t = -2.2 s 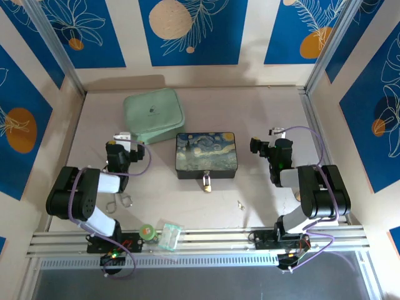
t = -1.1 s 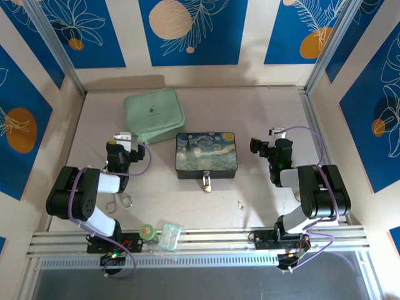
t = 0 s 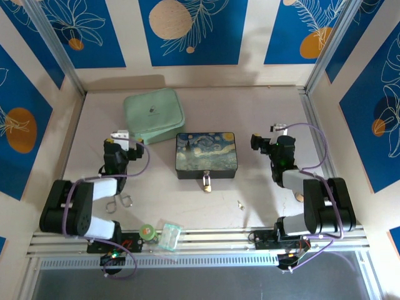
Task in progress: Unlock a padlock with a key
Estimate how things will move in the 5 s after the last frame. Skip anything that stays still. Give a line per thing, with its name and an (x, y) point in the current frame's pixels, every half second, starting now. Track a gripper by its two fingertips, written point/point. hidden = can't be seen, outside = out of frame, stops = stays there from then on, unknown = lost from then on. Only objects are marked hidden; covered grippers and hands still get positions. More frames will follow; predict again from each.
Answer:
left gripper: (109, 140)/(141, 140) (112, 137)/(138, 131) (137, 146)/(157, 142) (159, 157)/(177, 155) (173, 166)/(190, 164) (177, 169)/(195, 167) (176, 170)/(193, 167) (172, 170)/(189, 166) (171, 173)/(185, 166) (173, 178)/(184, 166) (188, 183)/(188, 164)
right gripper: (256, 134)/(287, 137) (256, 130)/(280, 136) (250, 144)/(266, 151) (243, 171)/(256, 173) (238, 199)/(246, 194) (239, 208)/(243, 200) (242, 209)/(240, 201) (242, 208)/(240, 204) (236, 200)/(235, 197) (226, 189)/(226, 187) (206, 174)/(208, 175)

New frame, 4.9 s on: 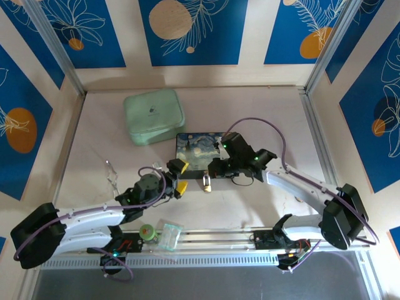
small metal key: hidden (188, 174) (186, 175) (186, 174) (185, 170) (184, 156) (188, 154) (189, 153) (189, 152) (193, 155) (203, 161)
left gripper: (187, 183)/(188, 164) (191, 181)/(186, 163) (188, 179)/(186, 166) (187, 174)/(187, 171) (185, 170)/(184, 168) (183, 156)/(183, 153) (188, 152)/(188, 150) (189, 151)/(190, 148) (189, 151)/(191, 148) (184, 152)/(190, 145) (182, 161)/(194, 155)
right gripper: (211, 174)/(212, 175) (189, 171)/(190, 174) (187, 173)/(188, 176) (188, 171)/(190, 175) (188, 166)/(193, 173) (189, 158)/(194, 163) (187, 155)/(191, 159) (188, 154)/(190, 157) (189, 154)/(190, 156) (194, 157)/(195, 158) (204, 163)/(205, 164)

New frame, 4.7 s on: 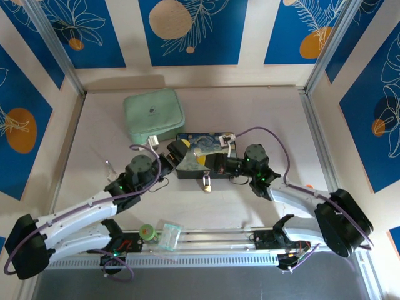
small metal key: (196, 156) (208, 164) (216, 172) (224, 179) (226, 185) (222, 190) (219, 192) (218, 192) (219, 192) (219, 190) (219, 187)
left gripper: (181, 152)/(190, 143) (183, 167)/(197, 163) (190, 174)/(204, 173) (197, 182)/(211, 183) (202, 185)/(212, 187) (205, 186)/(210, 187) (207, 185)/(212, 185) (209, 183)/(214, 184) (210, 183)/(215, 183) stops
right gripper: (197, 158)/(198, 160) (209, 166)/(209, 167) (217, 173)/(217, 175) (224, 180)/(225, 182) (226, 186)/(227, 188) (222, 191)/(223, 193) (220, 193)/(220, 195) (219, 193)/(220, 195) (219, 192)/(220, 194) (219, 190)/(220, 192) (219, 188)/(220, 190)

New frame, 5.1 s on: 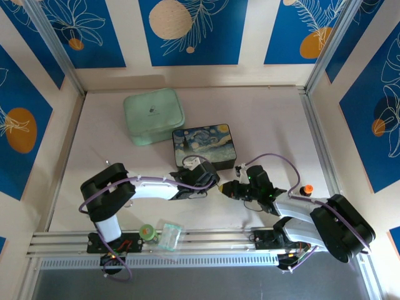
small metal key: (219, 187) (219, 186) (219, 185) (221, 184) (222, 182) (223, 180) (223, 179) (222, 178) stops
left gripper: (211, 180)/(216, 179) (211, 179)/(216, 179) (211, 179)/(216, 178) (212, 179)/(217, 178) (214, 178)/(218, 176) (216, 177)/(220, 175) (217, 176)/(221, 174) (216, 176)/(220, 173) (214, 176)/(219, 173) stops
right gripper: (219, 187)/(220, 189) (219, 186)/(219, 188) (219, 186)/(219, 188) (221, 184)/(221, 186) (222, 183)/(223, 185) (223, 181)/(223, 183) (223, 179)/(223, 181) (222, 178)/(223, 180) (220, 176)/(221, 178) stops

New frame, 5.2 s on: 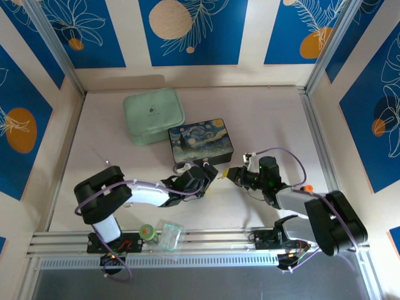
small metal key: (222, 177) (220, 178) (220, 177) (219, 175) (220, 173) (220, 172) (221, 161) (218, 150) (205, 156) (201, 155) (199, 154)
left gripper: (206, 176)/(216, 171) (210, 183)/(216, 168) (210, 184)/(215, 168) (211, 181)/(217, 166) (211, 178)/(216, 168) (210, 176)/(215, 169) (203, 168)/(211, 162) (196, 159)/(204, 152) (199, 161)/(201, 152) (199, 157)/(201, 148) (198, 154)/(199, 145)
right gripper: (223, 174)/(224, 176) (222, 176)/(222, 178) (222, 175)/(222, 177) (221, 173)/(222, 175) (222, 171)/(222, 173) (220, 170)/(221, 172) (221, 159)/(222, 161) (218, 147)/(219, 149) (205, 154)/(206, 157) (201, 153)/(202, 155) (200, 152)/(200, 154)

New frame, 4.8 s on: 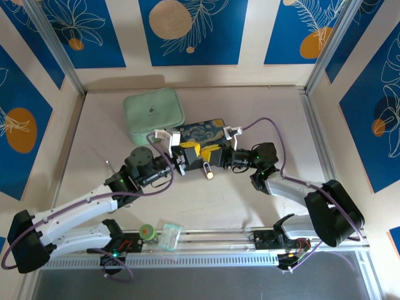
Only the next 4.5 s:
small metal key: (199, 154) (198, 153) (198, 153) (198, 153) (197, 152) (197, 149) (197, 146) stops
left gripper: (198, 154)/(200, 146) (197, 153)/(199, 145) (198, 153)/(199, 145) (197, 154)/(199, 146) (197, 152)/(199, 144) (197, 149)/(198, 142) (196, 145)/(198, 139) stops
right gripper: (200, 152)/(201, 154) (199, 152)/(200, 154) (198, 152)/(199, 155) (198, 153)/(198, 155) (198, 151)/(198, 154) (198, 148)/(198, 151) (198, 146)/(199, 148) stops

